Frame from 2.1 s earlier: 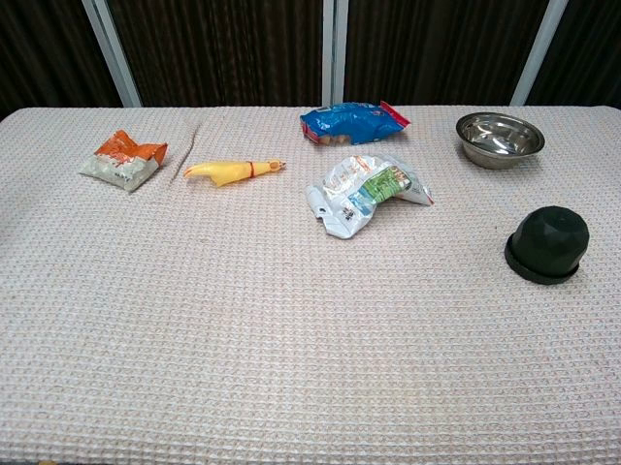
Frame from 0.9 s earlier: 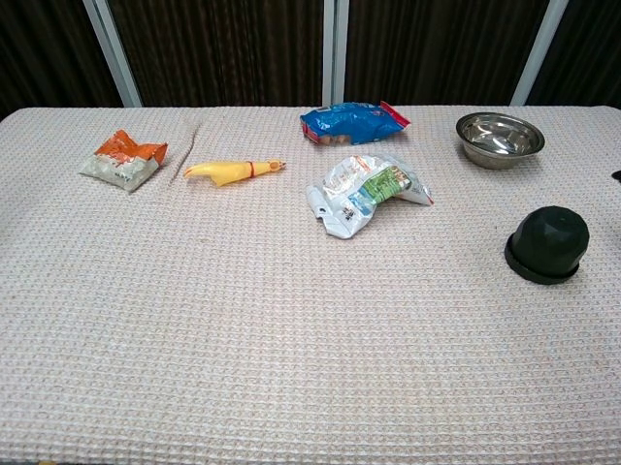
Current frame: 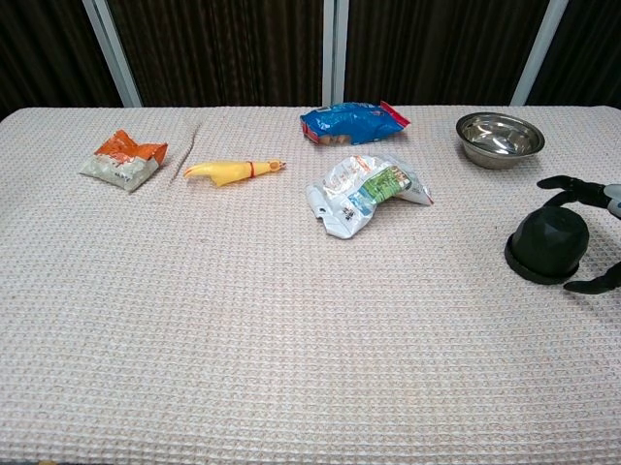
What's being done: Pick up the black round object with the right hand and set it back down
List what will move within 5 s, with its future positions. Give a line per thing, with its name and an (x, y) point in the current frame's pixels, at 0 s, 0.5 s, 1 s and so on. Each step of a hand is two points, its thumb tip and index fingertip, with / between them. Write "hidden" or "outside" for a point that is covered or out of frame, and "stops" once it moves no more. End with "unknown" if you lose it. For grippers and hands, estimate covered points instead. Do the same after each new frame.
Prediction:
black dice cup: (549, 241) (547, 239) (546, 238) (546, 235) (557, 218) (577, 138) (585, 71) (571, 136) (573, 42) (566, 163) (457, 192)
black round dice tray: (541, 257) (540, 255) (538, 253) (539, 250) (548, 233) (569, 155) (578, 93) (561, 158) (569, 61) (555, 180) (451, 207)
five-fingered robot hand: (564, 287)/(537, 184) (548, 284)/(525, 187) (540, 283)/(517, 189) (540, 278)/(518, 185) (549, 261)/(528, 177) (572, 186)/(547, 107) (583, 127)/(554, 38) (567, 188)/(536, 115) (570, 97)/(544, 9) (560, 211)/(529, 142) (460, 237)/(425, 171)

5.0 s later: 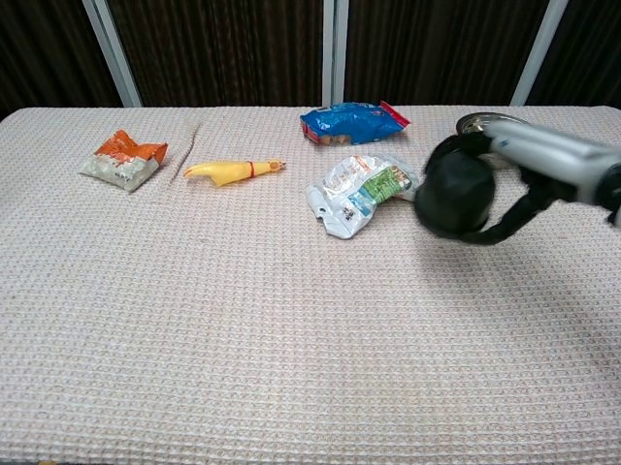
black dice cup: (457, 192) (536, 172) (434, 203) (425, 208) (444, 186) (547, 155) (552, 228) (556, 250) (558, 257) (558, 257) (556, 251)
black round dice tray: (451, 207) (527, 190) (428, 220) (420, 225) (438, 204) (539, 173) (544, 244) (548, 265) stops
five-fingered robot hand: (460, 237)/(425, 171) (537, 218)/(500, 151) (438, 250)/(403, 181) (428, 255)/(394, 186) (448, 234)/(409, 167) (547, 201)/(512, 137) (554, 269)/(518, 209) (558, 292)/(520, 227) (566, 304)/(515, 211) (568, 292)/(520, 197) (567, 278)/(522, 188)

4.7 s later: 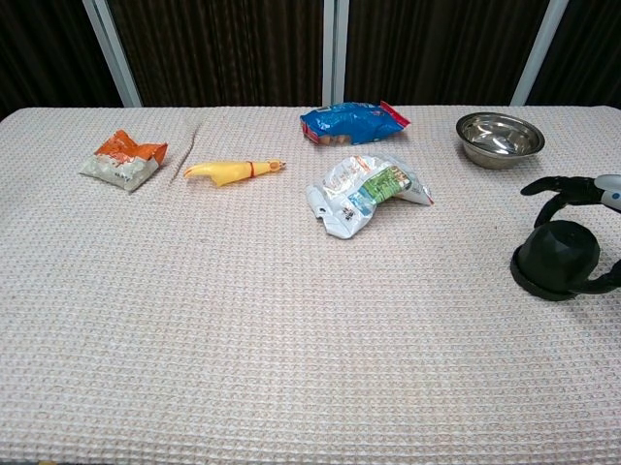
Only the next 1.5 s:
black dice cup: (558, 257) (555, 248) (593, 207) (606, 242)
five-fingered robot hand: (569, 288)/(521, 192) (566, 271)/(522, 186) (605, 231)/(572, 141) (619, 250)/(602, 164)

